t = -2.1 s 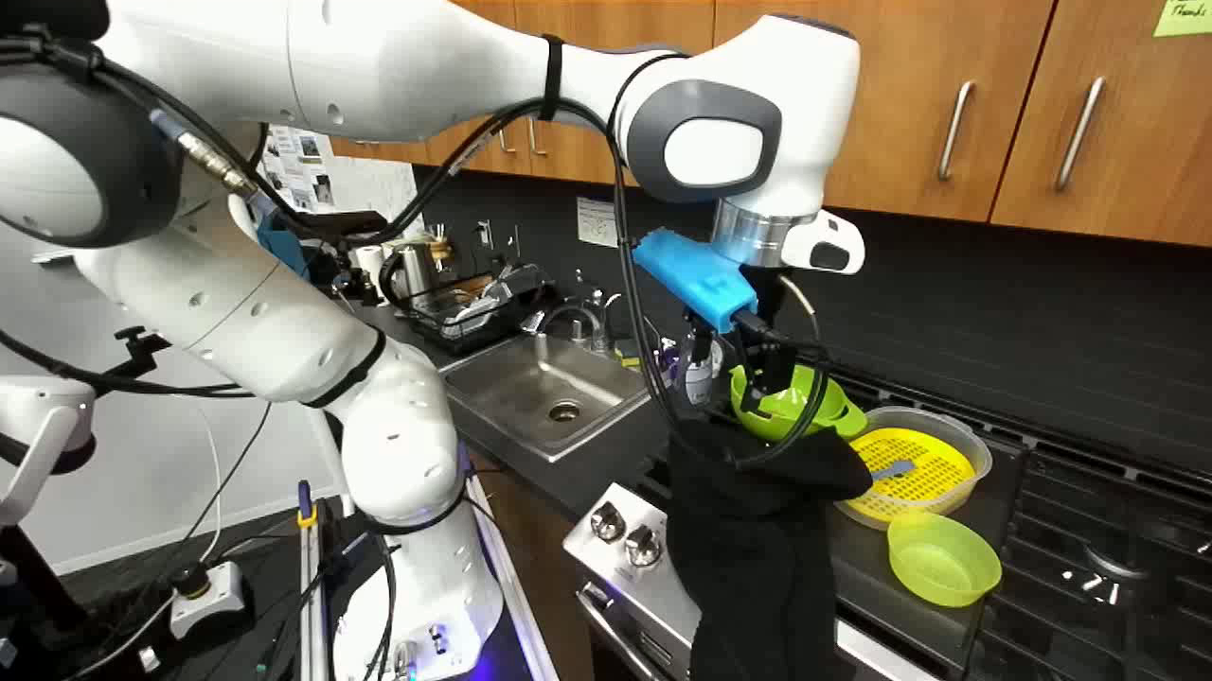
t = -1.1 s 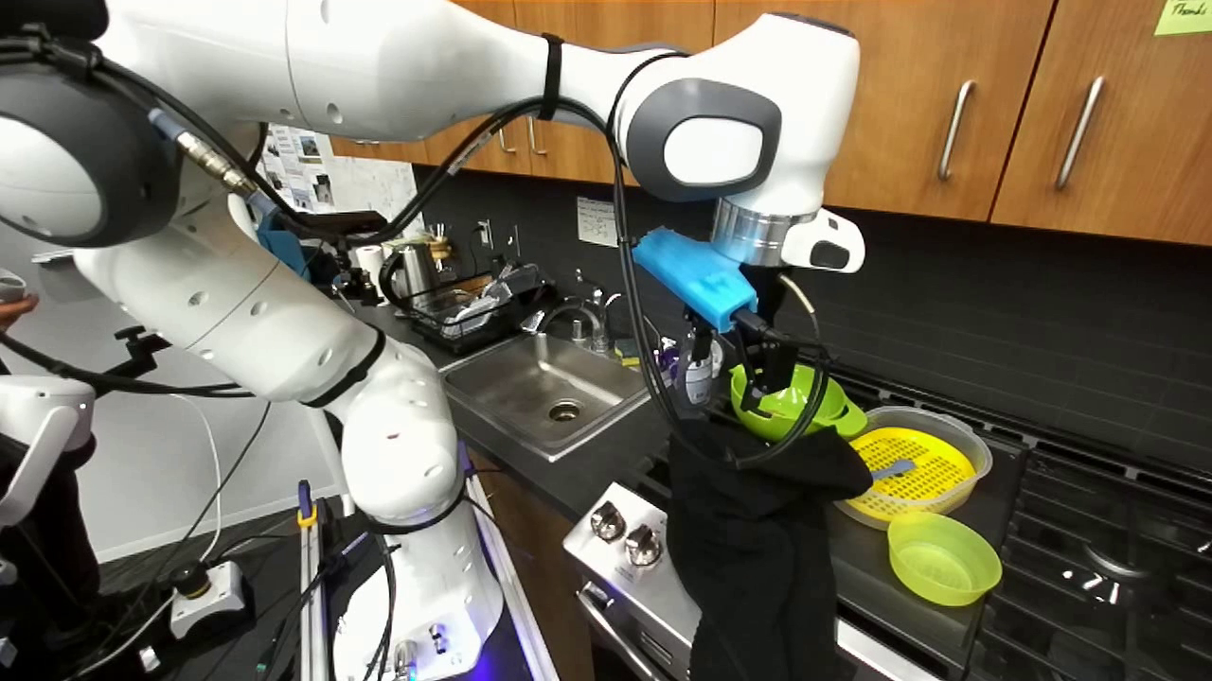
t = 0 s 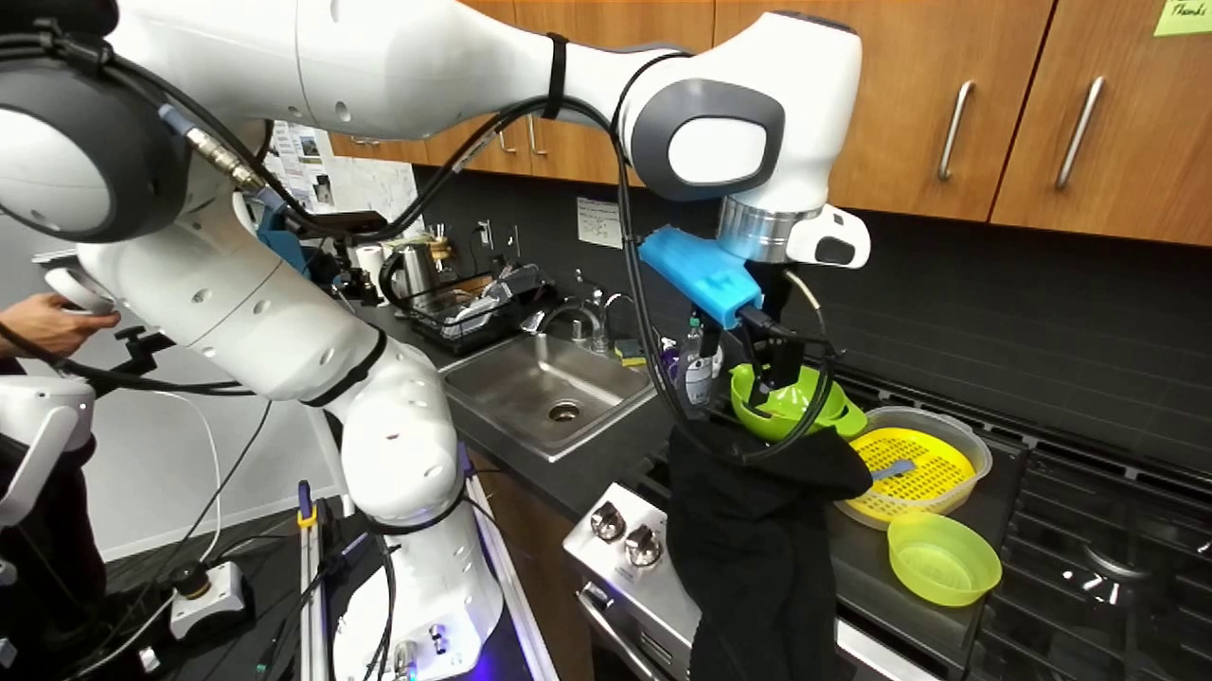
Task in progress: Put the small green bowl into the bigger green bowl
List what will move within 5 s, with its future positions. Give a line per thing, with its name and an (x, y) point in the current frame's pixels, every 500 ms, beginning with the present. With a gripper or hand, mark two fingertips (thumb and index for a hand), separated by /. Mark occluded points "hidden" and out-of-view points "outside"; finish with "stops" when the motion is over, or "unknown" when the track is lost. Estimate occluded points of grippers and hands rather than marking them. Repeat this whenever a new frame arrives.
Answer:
white VR controller: (76, 297) (53, 311) (32, 288) (66, 291) hidden hidden hidden hidden hidden (40, 320) hidden
human operator hand: (74, 299)/(119, 318) (50, 312)/(86, 331) (30, 288)/(64, 308) (64, 293)/(102, 314) outside outside outside outside outside (38, 320)/(80, 337) outside
gripper: (757, 402)/(710, 358) (809, 374)/(760, 331) (819, 379)/(770, 336) (866, 349)/(828, 307) (974, 371)/(934, 317) (979, 447)/(944, 385) (963, 500)/(933, 441) (950, 549)/(930, 488) (942, 595)/(924, 534) (932, 621)/(915, 561) (945, 620)/(926, 567)

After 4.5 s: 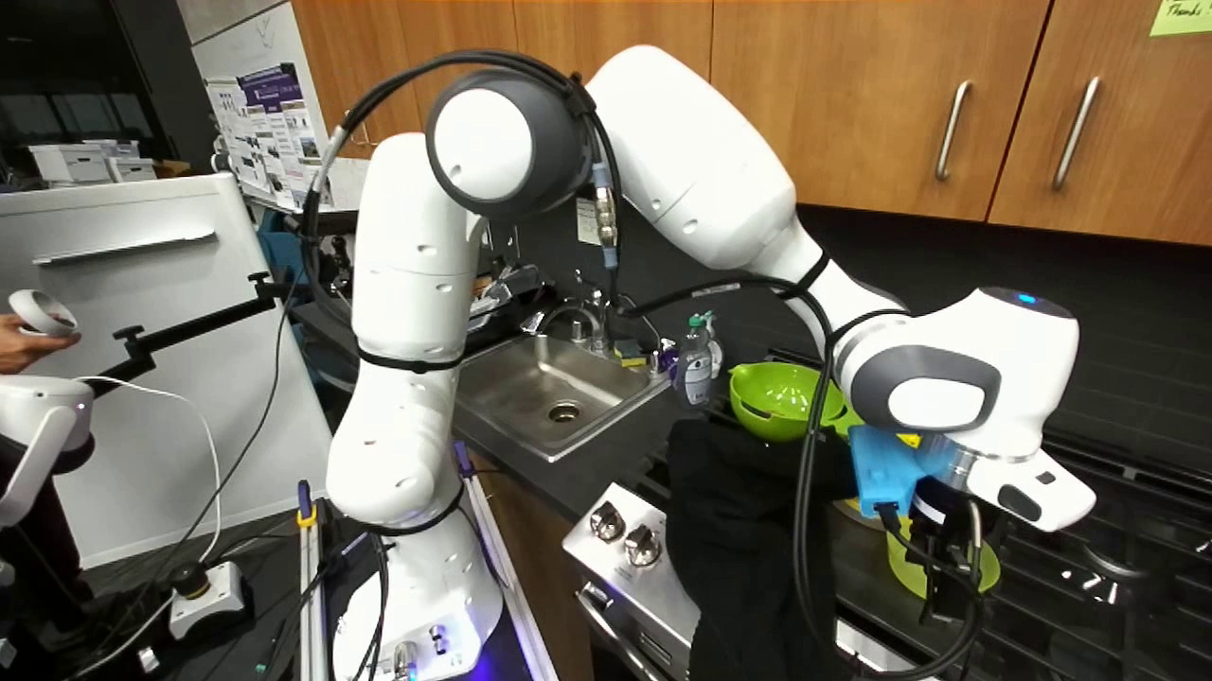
small green bowl: (943, 558) (944, 555) (946, 553) (943, 543) (927, 509) (910, 474) (892, 442) (871, 417) (849, 393) (822, 378) (784, 382)
white VR controller: (40, 320) hidden hidden hidden hidden hidden (4, 180) (3, 155) (2, 129) (5, 114) (14, 115)
human operator hand: (38, 320)/(80, 337) outside outside outside outside outside (9, 183)/(37, 196) (8, 158)/(35, 170) (7, 134)/(32, 144) (11, 119)/(40, 129) (27, 120)/(65, 133)
gripper: (931, 624)/(914, 563) (945, 619)/(927, 567) (954, 603)/(947, 584) (960, 588)/(959, 587) (995, 564)/(995, 563) (991, 523)/(991, 522) (889, 476)/(889, 475) (847, 456)/(846, 456) (870, 414)/(870, 414) (855, 383)/(854, 383) (805, 392)/(804, 391)

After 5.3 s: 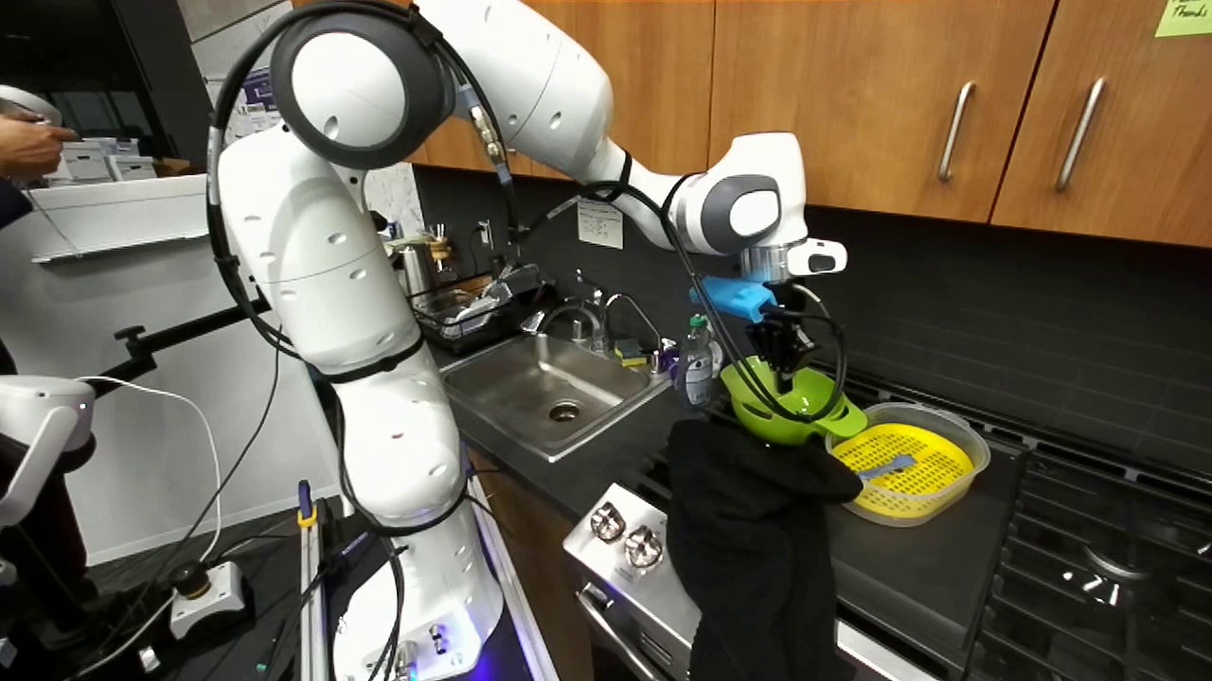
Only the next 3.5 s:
small green bowl: (763, 384) (764, 384) (767, 384) (772, 386) (788, 409) stops
white VR controller: (23, 112) (63, 122) (83, 123) (102, 124) (74, 119) hidden hidden hidden
human operator hand: (36, 119)/(78, 134) (74, 126)/(116, 140) (93, 129)/(134, 142) (112, 128)/(150, 140) (85, 123)/(127, 134) outside outside outside
gripper: (784, 391)/(783, 391) (786, 387)/(786, 387) (786, 385)/(785, 385) (786, 376)/(786, 376) (812, 371)/(795, 366) (861, 370)/(819, 356) (895, 412)/(853, 380) (849, 450)/(816, 410)

